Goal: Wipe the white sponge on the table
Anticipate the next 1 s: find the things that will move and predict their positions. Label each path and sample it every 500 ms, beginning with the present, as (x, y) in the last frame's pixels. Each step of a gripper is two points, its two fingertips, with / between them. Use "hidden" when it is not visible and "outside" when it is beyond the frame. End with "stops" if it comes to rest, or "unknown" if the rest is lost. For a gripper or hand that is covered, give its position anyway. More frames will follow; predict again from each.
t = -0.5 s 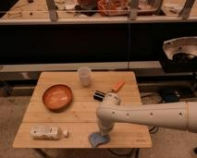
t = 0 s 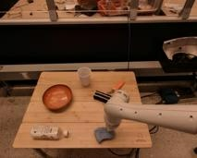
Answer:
blue-gray cloth sponge: (105, 134) (109, 124) (106, 117)
robot's right gripper: (108, 131)/(107, 129) (112, 122)/(111, 120) (109, 115)/(109, 113)

